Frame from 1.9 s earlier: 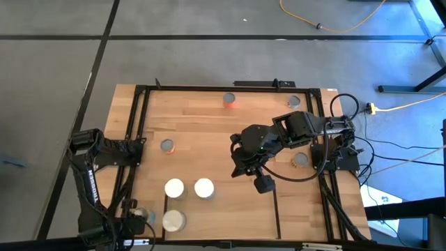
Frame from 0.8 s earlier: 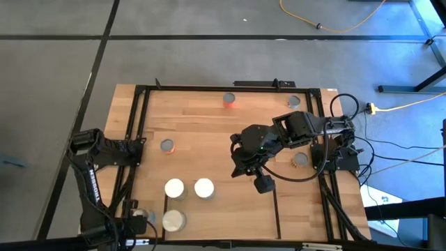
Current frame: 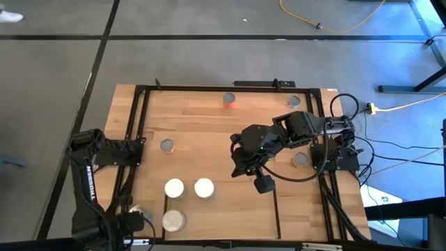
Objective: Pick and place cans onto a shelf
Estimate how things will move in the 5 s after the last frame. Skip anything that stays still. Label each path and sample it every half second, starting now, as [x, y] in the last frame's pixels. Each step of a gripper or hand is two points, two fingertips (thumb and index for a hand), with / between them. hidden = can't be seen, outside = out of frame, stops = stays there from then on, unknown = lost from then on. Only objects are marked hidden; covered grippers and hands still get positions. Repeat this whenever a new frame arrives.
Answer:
can with colourful label: [141, 215] [137, 213] [137, 217] [137, 222] [140, 228] [152, 216] [174, 202] [189, 201] [199, 205] [205, 212] [201, 214]
robot's left gripper: [137, 223]/[137, 223] [132, 220]/[132, 220] [133, 221]/[133, 221] [132, 226]/[132, 226] [127, 233]/[127, 233] [135, 222]/[135, 222] [158, 206]/[158, 206] [177, 199]/[177, 199] [187, 210]/[187, 210] [195, 217]/[195, 217] [192, 220]/[192, 220]
robot's right gripper: [233, 177]/[233, 177] [233, 177]/[233, 177] [233, 177]/[233, 177] [233, 177]/[233, 177] [233, 177]/[233, 177] [232, 176]/[232, 176] [232, 174]/[232, 174] [230, 171]/[230, 171] [232, 161]/[232, 161] stops

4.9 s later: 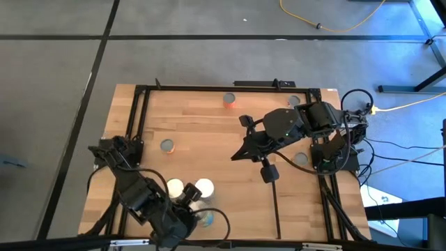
robot's left gripper: [191, 219]/[191, 219] [191, 221]/[191, 221] [194, 221]/[194, 221] [194, 221]/[194, 221] [195, 223]/[195, 223] [195, 223]/[195, 223] [196, 222]/[194, 224] [197, 224]/[195, 226] [195, 211]/[194, 212] [195, 202]/[195, 202] [195, 204]/[195, 204]

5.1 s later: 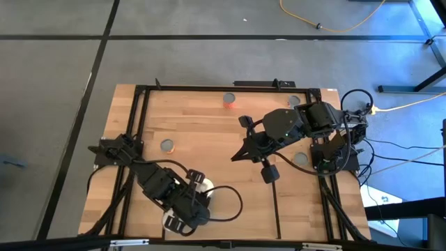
robot's left gripper: [195, 204]/[195, 204] [195, 205]/[195, 205] [196, 207]/[196, 207] [196, 202]/[196, 202] [196, 172]/[196, 172] [197, 131]/[197, 131] [189, 99]/[189, 99] [183, 82]/[183, 82] [180, 75]/[180, 75] stops
robot's right gripper: [232, 161]/[232, 161] [232, 161]/[232, 161] [232, 161]/[232, 161] [235, 160]/[235, 160] [261, 154]/[261, 154] [265, 128]/[265, 128] [265, 101]/[265, 101] [262, 87]/[262, 87] [248, 87]/[249, 85] [232, 93]/[235, 91] [230, 103]/[233, 100]

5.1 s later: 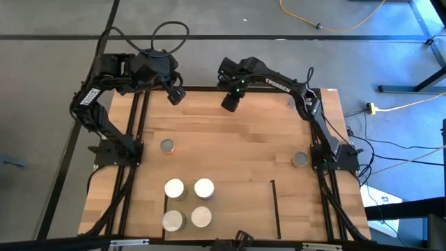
human hand: outside outside outside outside outside outside [289, 235]/[294, 224] [290, 225]/[295, 213] [290, 219]/[294, 207] [290, 220]/[293, 208] [293, 222]/[294, 211]
robot's right gripper: [230, 104]/[232, 101] [230, 103]/[232, 100] [228, 106]/[230, 103] [227, 103]/[229, 100] [234, 109]/[236, 106] [244, 93]/[246, 89] [261, 68]/[265, 66] [255, 61]/[257, 60] [255, 64]/[256, 63] [257, 71]/[258, 68] [259, 75]/[258, 72]

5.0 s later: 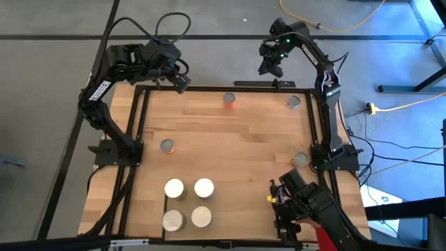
human hand: [293, 222]/[294, 211] [294, 222]/[295, 211] [307, 218]/[305, 206] [310, 220]/[306, 207] [309, 224]/[304, 212] [309, 222]/[304, 210] outside outside outside outside outside
robot's left gripper: [180, 67]/[180, 67] [180, 67]/[180, 67] [180, 67]/[180, 67] [179, 66]/[179, 66] [176, 63]/[176, 63] [177, 63]/[177, 63] [179, 68]/[179, 68] [182, 78]/[182, 78] stops
robot's right gripper: [259, 75]/[258, 72] [260, 76]/[259, 73] [270, 71]/[269, 68] [275, 79]/[275, 76] [276, 90]/[275, 88] [273, 85]/[272, 82] [279, 73]/[279, 70] [287, 89]/[287, 85] [302, 121]/[303, 117] [307, 147]/[309, 144] [297, 146]/[300, 144]

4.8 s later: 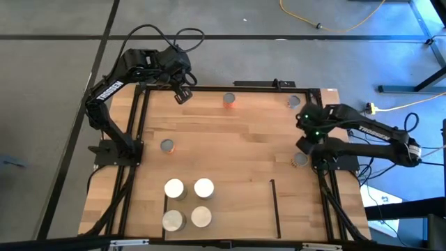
brown striped can: [300, 160] [300, 160] [300, 160] [300, 160] [300, 160] [300, 160] [300, 158] [299, 153] [288, 147] [267, 144] [250, 163]
robot's right gripper: [299, 148]/[301, 146] [297, 151]/[300, 150] [298, 157]/[302, 156] [294, 160]/[298, 158] [293, 161]/[297, 159] [294, 163]/[298, 161] [295, 161]/[295, 161] [297, 157]/[297, 157] [293, 145]/[294, 145] [270, 147]/[270, 147] [248, 170]/[248, 170]

